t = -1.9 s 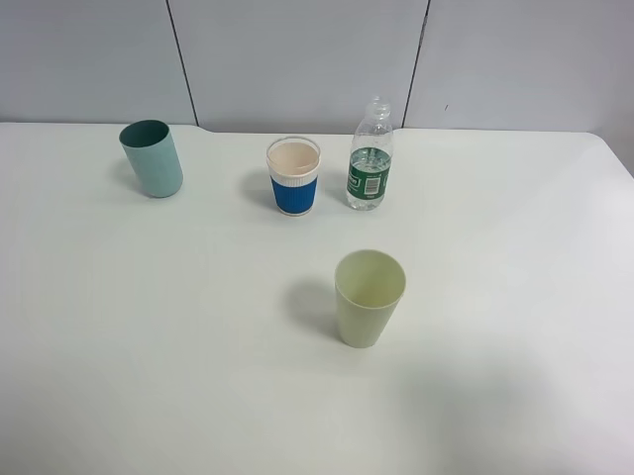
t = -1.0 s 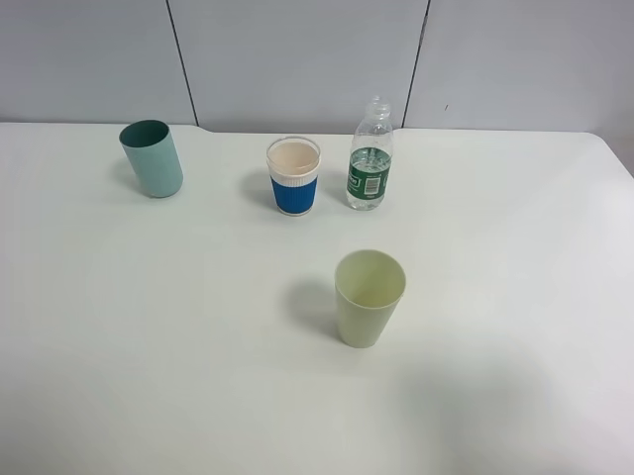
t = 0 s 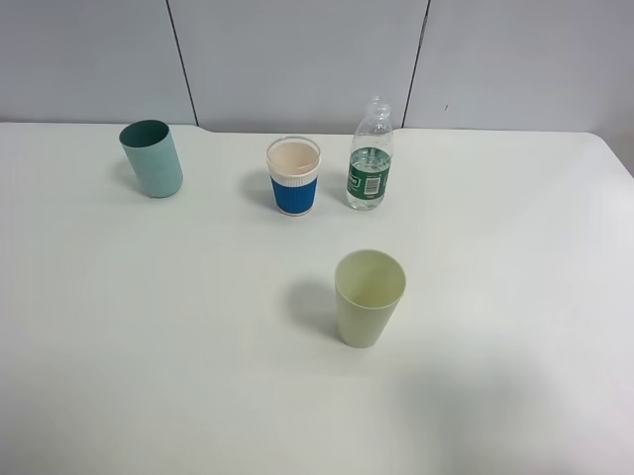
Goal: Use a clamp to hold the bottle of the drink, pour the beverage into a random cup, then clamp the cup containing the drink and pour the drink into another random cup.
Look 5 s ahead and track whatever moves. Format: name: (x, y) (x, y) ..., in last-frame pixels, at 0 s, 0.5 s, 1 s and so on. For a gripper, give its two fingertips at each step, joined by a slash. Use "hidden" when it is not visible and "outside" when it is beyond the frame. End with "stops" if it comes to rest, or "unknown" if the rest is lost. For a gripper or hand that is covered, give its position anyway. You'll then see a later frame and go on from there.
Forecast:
black robot gripper: outside outside outside outside outside outside outside (582, 174)/(585, 159) (532, 184)/(534, 173) (487, 184)/(488, 175) (447, 190)/(449, 182)

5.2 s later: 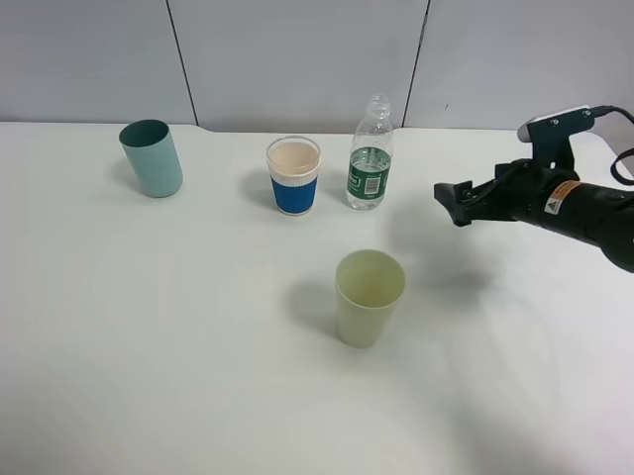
clear plastic bottle with green label: (371, 158) (371, 158) (371, 158) (371, 158) (371, 157) (371, 157) (378, 144) (397, 116) (387, 88) (355, 89) (344, 96)
black robot gripper: (435, 194)/(437, 186) (407, 191)/(425, 173) (380, 189)/(412, 160) (350, 187)/(389, 152) (332, 182)/(371, 144) (346, 182)/(368, 156) (356, 166)/(372, 149) (374, 138)/(388, 122) (369, 111)/(383, 96) (339, 108)/(355, 93) (333, 113)/(348, 96)

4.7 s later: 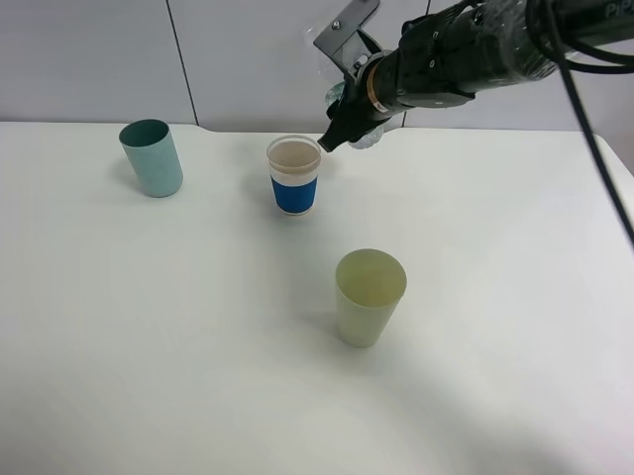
clear plastic bottle with green label: (346, 93) (344, 98) (349, 100) (356, 99) (359, 96) (361, 92) (363, 87) (364, 82) (366, 79) (368, 76) (371, 73)
black robot gripper: (330, 111)/(347, 95) (334, 114)/(349, 97) (345, 115)/(356, 97) (357, 112)/(363, 94) (364, 108)/(366, 88) (368, 102)/(368, 83) (372, 97)/(370, 77) (375, 92)/(371, 73) (378, 87)/(372, 69) (380, 84)/(373, 65) (383, 80)/(374, 62)

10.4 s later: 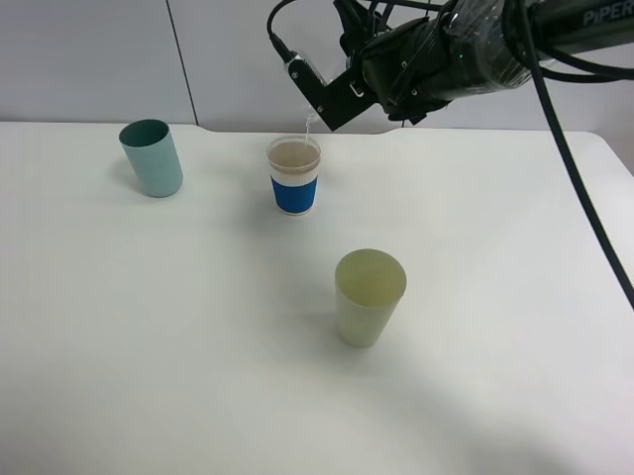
clear plastic bottle with green label: (363, 70) (364, 69) (367, 69) (362, 77) (374, 83) (379, 88) (382, 93) (385, 97) (398, 122) (397, 146) (400, 147)
black robot gripper: (377, 71)/(364, 56) (379, 70)/(365, 55) (380, 72)/(368, 55) (371, 86)/(368, 67) (369, 102)/(382, 86) (367, 110)/(386, 95) (365, 115)/(387, 103) (364, 121)/(390, 110) (377, 143)/(405, 132) (378, 163)/(405, 152) (380, 164)/(408, 155)

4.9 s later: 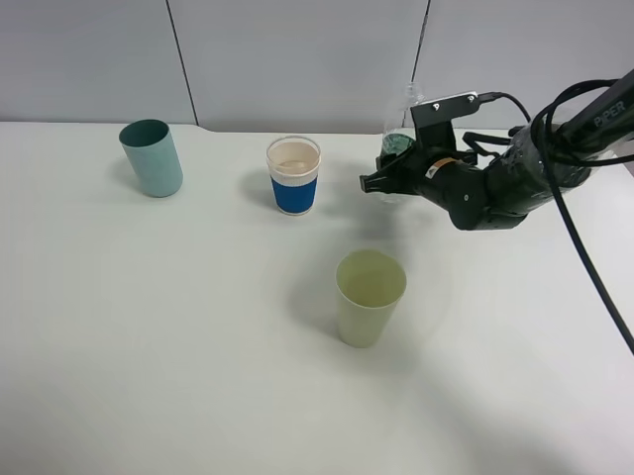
black robot gripper: (379, 164)/(407, 154) (380, 162)/(409, 155) (380, 168)/(412, 161) (372, 161)/(423, 154) (368, 131)/(430, 122) (386, 51)/(450, 42) (461, 16)/(519, 8) outside outside outside outside

